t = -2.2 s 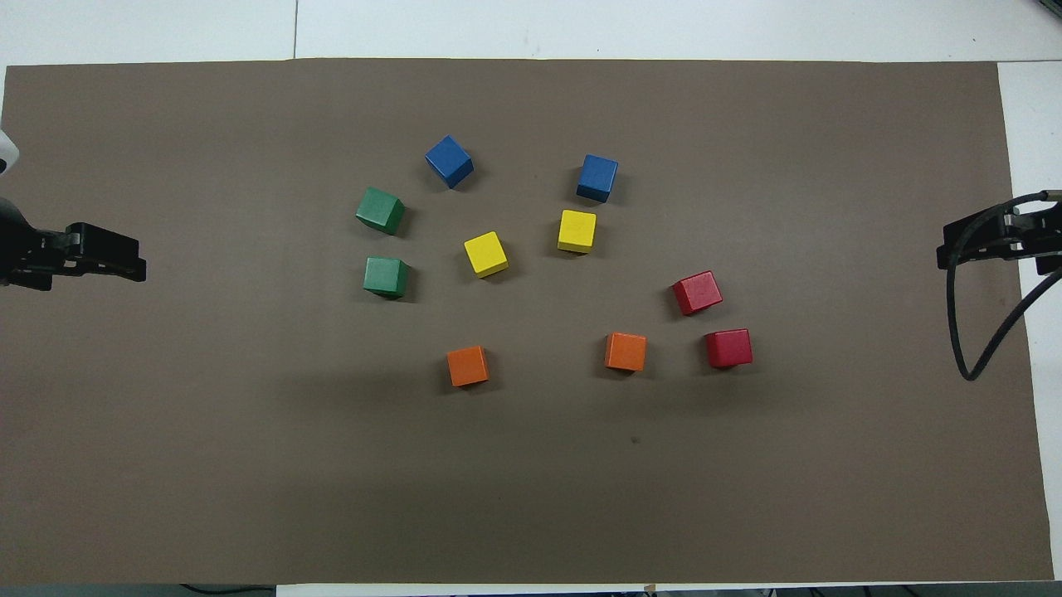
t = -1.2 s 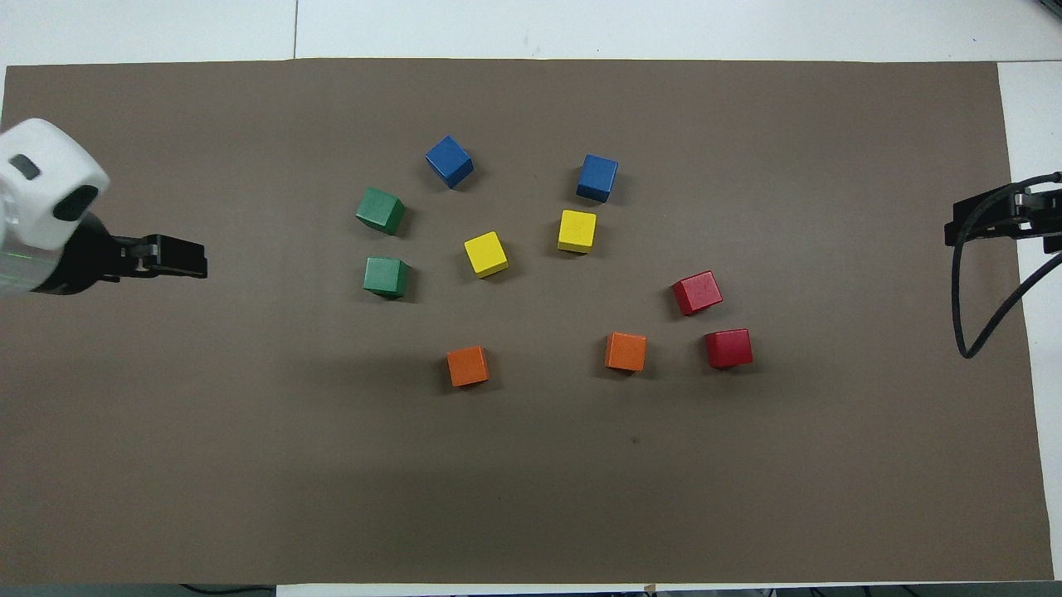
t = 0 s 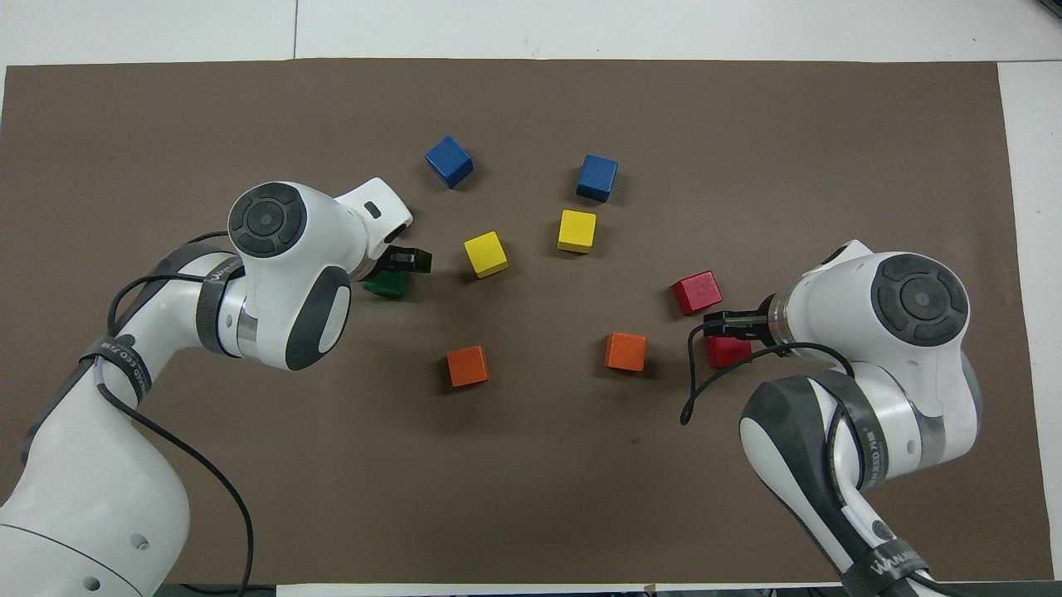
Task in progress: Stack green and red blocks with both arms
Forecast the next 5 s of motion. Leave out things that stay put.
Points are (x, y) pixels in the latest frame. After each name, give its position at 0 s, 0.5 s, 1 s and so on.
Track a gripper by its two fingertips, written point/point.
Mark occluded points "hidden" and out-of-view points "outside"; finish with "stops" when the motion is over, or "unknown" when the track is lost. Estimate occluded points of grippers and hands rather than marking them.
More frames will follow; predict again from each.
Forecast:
green block: (387, 277) (387, 277) (387, 277) (388, 276) (355, 259) (231, 270) (120, 291) (138, 295) stops
red block: (727, 348) (727, 348) (727, 348) (730, 347) (830, 310) (869, 282) (870, 267) (866, 265) hidden hidden hidden
robot's left gripper: (415, 261)/(359, 257) (426, 271)/(370, 265) (429, 284)/(373, 277) (419, 287)/(384, 283) (398, 272)/(365, 270) (218, 258)/(182, 260) (150, 298)/(117, 305) (159, 300)/(126, 302) (155, 307)/(108, 303) (103, 265)/(36, 263) (273, 220)/(210, 213)
robot's right gripper: (783, 329)/(718, 326) (762, 340)/(700, 341) (758, 340)/(699, 343) (753, 341)/(706, 344) (842, 299)/(807, 300) (899, 271)/(865, 272) (886, 258)/(853, 260) (894, 257)/(837, 261) (838, 247)/(769, 248) (737, 257)/(674, 265) (724, 279)/(665, 294)

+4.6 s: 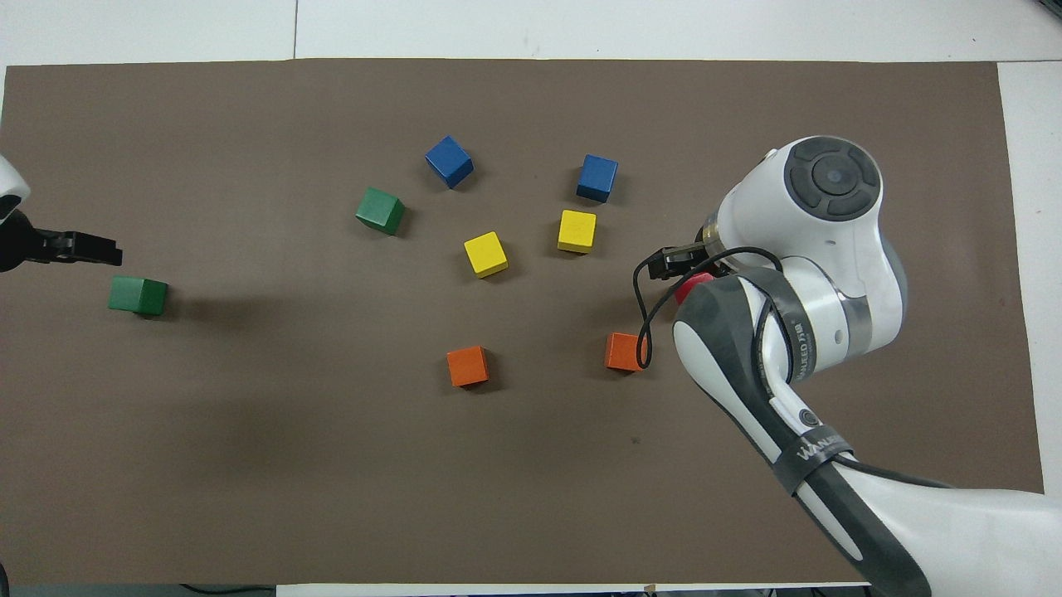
green block: (380, 211) (380, 211) (380, 211) (380, 211) (380, 211) (380, 211) (296, 206) (174, 239) (75, 285) (94, 285) (106, 281)
red block: (697, 294) (697, 294) (697, 294) (697, 294) (701, 288) (847, 254) (900, 256) (905, 260) (896, 260) stops
robot's left gripper: (114, 254)/(46, 253) (297, 217)/(235, 210) (404, 205)/(348, 193) (399, 195)/(344, 180) (406, 207)/(353, 191) (398, 214)/(368, 204) (360, 205)/(328, 198) (142, 242)/(105, 237) (104, 291)/(70, 285) (117, 287)/(84, 278) (130, 285)/(98, 279)
robot's right gripper: (729, 261)/(666, 271) (725, 280)/(667, 296) (725, 280)/(668, 298) (725, 282)/(670, 297) (716, 286)/(683, 293) (851, 249)/(813, 255) (940, 263)/(901, 263) (917, 262)/(880, 262) (913, 258)/(877, 258) stops

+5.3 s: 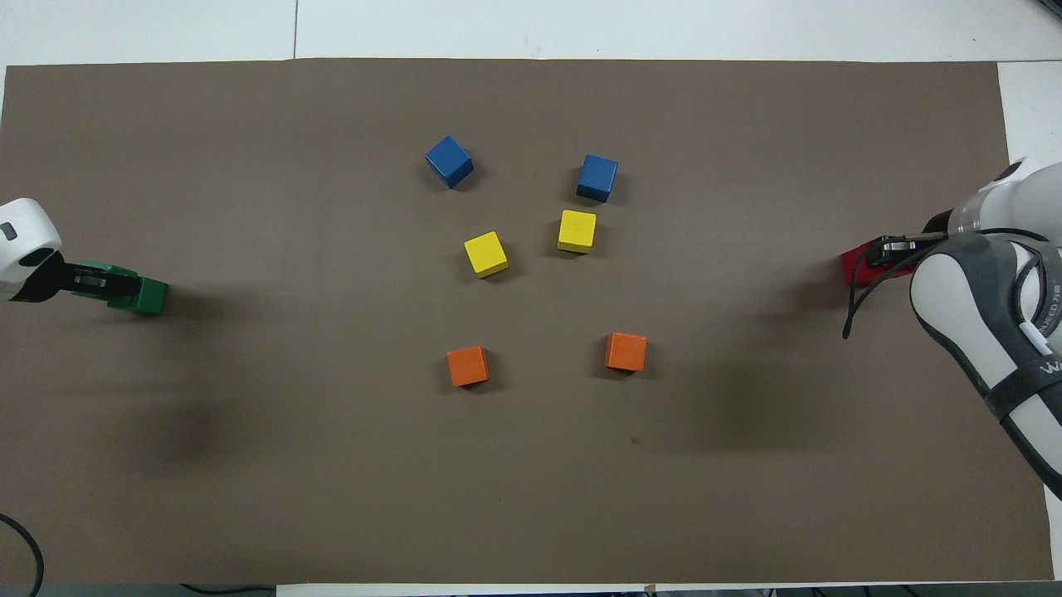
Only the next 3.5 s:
robot's left gripper: (130, 283)/(98, 278) (148, 284)/(96, 275) (127, 272)/(70, 260) (36, 249)/outside (49, 268)/outside (77, 282)/outside (93, 288)/(6, 290) (93, 285)/(6, 288)
robot's right gripper: (905, 259)/(869, 259) (906, 260)/(868, 260) (919, 261)/(858, 261) (947, 247)/(875, 253) (1052, 300)/(961, 307) outside/(972, 294) stops

